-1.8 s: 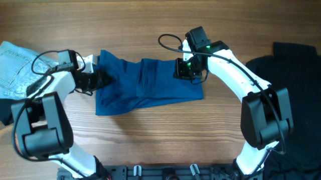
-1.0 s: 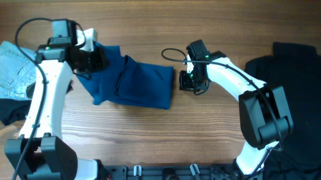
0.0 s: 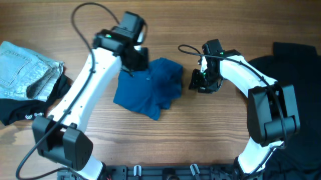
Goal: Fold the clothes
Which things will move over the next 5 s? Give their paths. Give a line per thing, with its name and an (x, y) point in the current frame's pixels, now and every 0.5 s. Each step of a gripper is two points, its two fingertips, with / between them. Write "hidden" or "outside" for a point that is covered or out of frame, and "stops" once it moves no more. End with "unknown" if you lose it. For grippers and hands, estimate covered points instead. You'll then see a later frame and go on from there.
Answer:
blue polo shirt: (148, 87) (148, 87) (147, 87) (141, 86) (120, 83) (40, 68) (26, 67) (28, 69) stops
robot's left gripper: (137, 65)/(143, 65) (125, 82)/(127, 81) (110, 80)/(129, 73) (131, 81)/(135, 80) (106, 63)/(107, 62) (2, 54)/(3, 52) outside (7, 66)/(7, 66) (23, 81)/(24, 77) (66, 77)/(97, 75) (55, 92)/(90, 89)
robot's right gripper: (189, 88)/(198, 91) (170, 83)/(178, 82) (157, 94)/(163, 96) (157, 93)/(163, 95) (172, 77)/(179, 80) (176, 74)/(183, 77) (176, 75)/(184, 77) (177, 75)/(185, 77) (182, 74)/(189, 76) (218, 71)/(247, 67) (227, 92)/(256, 88)

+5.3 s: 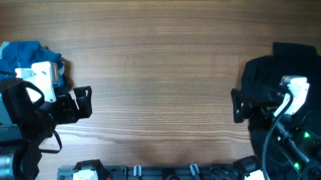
robot's left gripper: (55, 93)/(90, 89) (55, 93)/(90, 89) (55, 93)/(90, 89) (55, 93)/(90, 89) (55, 84)/(91, 83) (64, 85)/(98, 88) (79, 91)/(109, 95) (84, 91)/(112, 95) (86, 93)/(114, 97) stops
robot's right gripper: (233, 88)/(263, 86) (234, 81)/(262, 80) (227, 92)/(251, 91) stops

